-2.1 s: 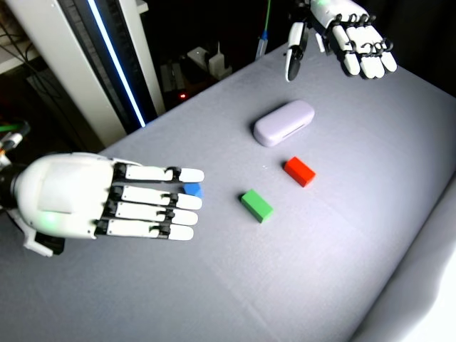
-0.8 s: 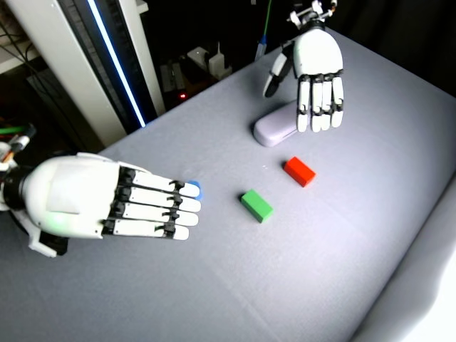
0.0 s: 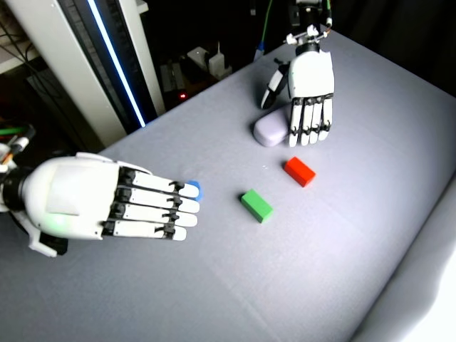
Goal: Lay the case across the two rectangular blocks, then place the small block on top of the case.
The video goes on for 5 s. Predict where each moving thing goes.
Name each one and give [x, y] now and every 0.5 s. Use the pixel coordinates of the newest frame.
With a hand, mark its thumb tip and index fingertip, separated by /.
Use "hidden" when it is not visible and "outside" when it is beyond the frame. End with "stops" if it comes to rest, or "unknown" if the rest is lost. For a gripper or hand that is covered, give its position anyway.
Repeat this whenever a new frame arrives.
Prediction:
lavender glasses case: [284, 123] [283, 122] [306, 115] [296, 144] [286, 174] [285, 179] [284, 182] stops
left robot hand: [152, 176]/[198, 192] [152, 176]/[197, 192] [155, 177]/[199, 193] [161, 176]/[206, 192] [167, 175]/[213, 190] [168, 174]/[213, 191] [168, 175]/[213, 192] [168, 176]/[213, 191] [168, 177]/[213, 191] [169, 177]/[213, 186] [171, 177]/[212, 175]
right robot hand: [263, 108]/[292, 146] [273, 113]/[293, 140] [291, 108]/[321, 136] [281, 136]/[309, 168] [271, 164]/[298, 199] [270, 168]/[297, 204] [269, 172]/[296, 207] [271, 168]/[296, 206] [274, 163]/[297, 205] [280, 143]/[313, 172] [293, 97]/[350, 92]

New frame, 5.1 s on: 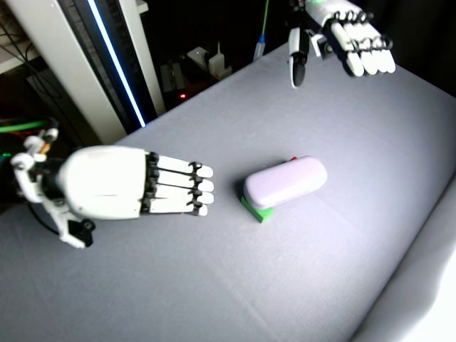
left robot hand: [172, 177]/[212, 172] [178, 181]/[216, 175] [178, 190]/[211, 193] [179, 192]/[209, 196] [182, 192]/[208, 195] [182, 192]/[207, 195] [183, 192]/[207, 194] [183, 191]/[205, 193] stops
right robot hand: [296, 88]/[358, 76] [292, 75]/[358, 60] stops

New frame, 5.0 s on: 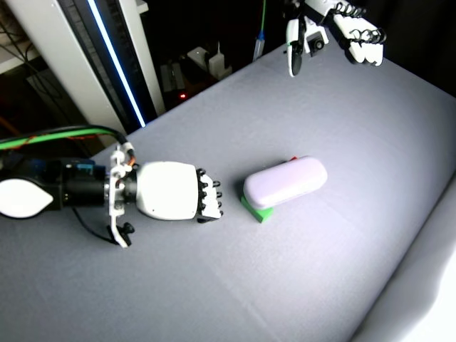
left robot hand: [184, 190]/[204, 190] [184, 190]/[202, 190] [184, 188]/[205, 187] [185, 188]/[208, 186] [187, 190]/[211, 188] [203, 187]/[227, 185] [228, 181]/[252, 180] [252, 177]/[276, 176] [263, 177]/[287, 176] [264, 182]/[289, 182] [264, 182]/[289, 181]
right robot hand: [294, 76]/[359, 62] [294, 77]/[359, 62] [294, 77]/[359, 63] [294, 78]/[358, 64] [293, 78]/[357, 66] [291, 78]/[356, 67] [289, 78]/[355, 69] [287, 78]/[354, 71] stops

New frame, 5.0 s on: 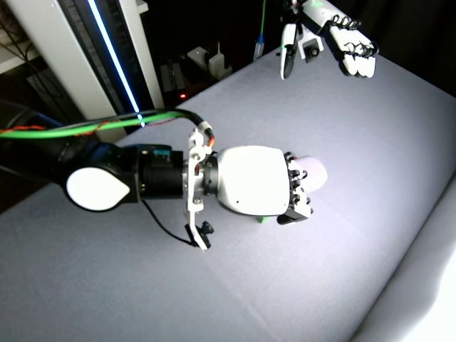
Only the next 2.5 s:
left robot hand: [264, 182]/[289, 181] [264, 180]/[290, 179] [261, 179]/[294, 177] [261, 170]/[304, 167] [237, 125]/[282, 122] [182, 126]/[228, 133]
right robot hand: [284, 78]/[352, 74] [284, 80]/[351, 76] [283, 81]/[350, 78] [283, 81]/[350, 77] [284, 69]/[355, 55] [282, 41]/[364, 32]

